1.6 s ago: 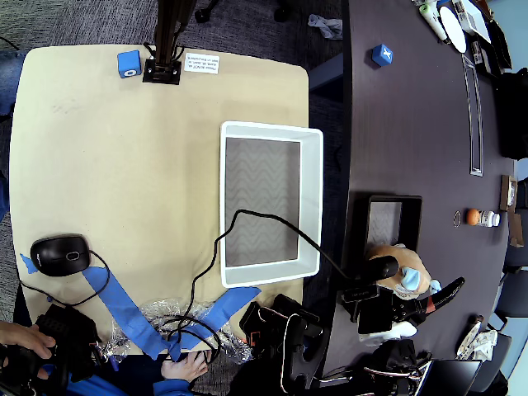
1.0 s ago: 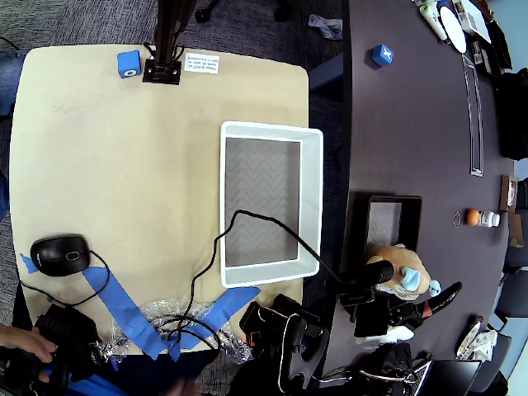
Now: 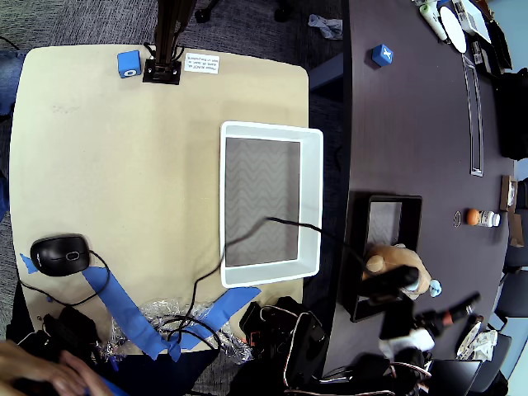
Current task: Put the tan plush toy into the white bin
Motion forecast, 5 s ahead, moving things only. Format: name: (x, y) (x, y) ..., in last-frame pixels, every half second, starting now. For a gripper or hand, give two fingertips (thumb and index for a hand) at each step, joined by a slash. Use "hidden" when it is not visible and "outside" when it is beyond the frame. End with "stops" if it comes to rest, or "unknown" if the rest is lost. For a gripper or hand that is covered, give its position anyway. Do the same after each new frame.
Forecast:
black robot gripper: (478, 295)/(408, 279) (479, 307)/(411, 291) (482, 315)/(415, 299) (489, 304)/(423, 292) (480, 276)/(414, 275) (465, 258)/(402, 266) (457, 252)/(396, 264) (443, 261)/(391, 270) (418, 266)/(391, 275) (404, 270)/(390, 276) (400, 271)/(390, 277)
human hand on the left: (45, 394)/(81, 388) (68, 394)/(104, 391) (92, 394)/(127, 393) (111, 392)/(147, 385) (111, 380)/(150, 356) (111, 363)/(155, 314) (116, 360)/(165, 309) (116, 365)/(158, 321) (112, 369)/(149, 329) (109, 366)/(135, 332) (100, 375)/(122, 344)
human hand on the right: (58, 375)/(64, 353) outside outside outside (145, 388)/(154, 369) (148, 379)/(155, 351) (153, 384)/(157, 363) (149, 393)/(157, 376) (147, 394)/(157, 382) (145, 394)/(153, 379) (138, 386)/(146, 356)

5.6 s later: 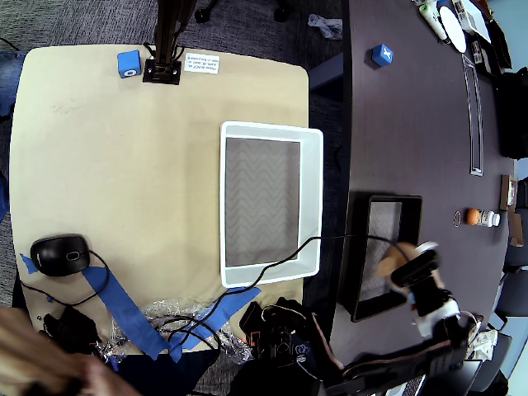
tan plush toy: (409, 271) (429, 256) (356, 231) (313, 230) (285, 229) (281, 229) (280, 228) (279, 227) stops
black robot gripper: (418, 266)/(408, 271) (440, 263)/(427, 264) (377, 245)/(362, 249) (332, 236)/(319, 243) (303, 230)/(290, 239) (296, 227)/(284, 237) (297, 225)/(284, 236) (311, 212)/(284, 236) (329, 196)/(285, 235) (350, 186)/(291, 235) (386, 188)/(316, 233)
human hand on the left: (54, 394)/(89, 375) (21, 388)/(29, 349) (8, 371)/(12, 332) outside outside outside outside outside outside outside outside
human hand on the right: (78, 386)/(89, 360) (31, 384)/(18, 331) (10, 363)/(0, 314) (4, 347)/(0, 298) (0, 333)/(0, 283) (0, 324)/(1, 269) (0, 322)/(1, 266) (0, 329)/(1, 275) (0, 337)/(0, 286) (0, 345)/(0, 297) (4, 350)/(1, 299)

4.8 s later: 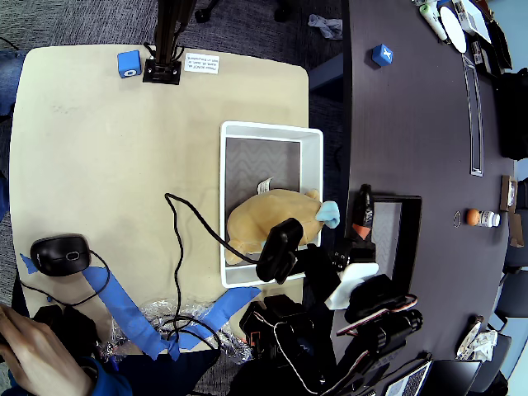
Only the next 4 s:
black robot gripper: (366, 185)/(299, 234) (416, 193)/(341, 232) (458, 234)/(386, 245) (448, 247)/(379, 252) (450, 259)/(379, 261) stops
human hand on the left: outside (4, 359)/(12, 322) (16, 371)/(33, 333) (25, 375)/(38, 338) (26, 376)/(38, 342) (27, 377)/(38, 342) (27, 377)/(37, 339) (25, 373)/(29, 327) (21, 344)/(24, 306)
human hand on the right: (0, 348)/(0, 305) (10, 353)/(2, 290) (33, 361)/(29, 306) (37, 363)/(32, 312) (37, 365)/(32, 315) (38, 365)/(34, 312) (38, 365)/(34, 311) (38, 365)/(30, 315) (38, 365)/(28, 317)

